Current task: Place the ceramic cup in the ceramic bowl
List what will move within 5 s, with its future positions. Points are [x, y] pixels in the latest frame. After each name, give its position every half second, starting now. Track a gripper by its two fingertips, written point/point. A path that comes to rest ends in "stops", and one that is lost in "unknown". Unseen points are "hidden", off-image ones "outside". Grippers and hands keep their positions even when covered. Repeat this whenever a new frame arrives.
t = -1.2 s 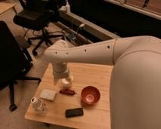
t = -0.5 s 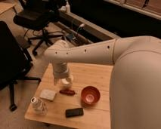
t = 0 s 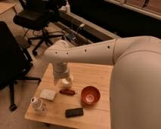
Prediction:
white ceramic cup: [67, 82] [67, 82] [67, 82] [67, 82] [68, 81] [71, 78] [75, 76] [83, 82] [89, 92] [92, 95] [90, 93]
robot's right gripper: [57, 84]/[73, 83] [57, 84]/[73, 83] [59, 82]/[74, 81] [64, 80]/[78, 78] [67, 80]/[80, 79] [73, 80]/[76, 80] [82, 73]/[83, 73] [90, 81]/[92, 82] [95, 91]/[99, 91] [92, 94]/[107, 98] [93, 93]/[111, 100]

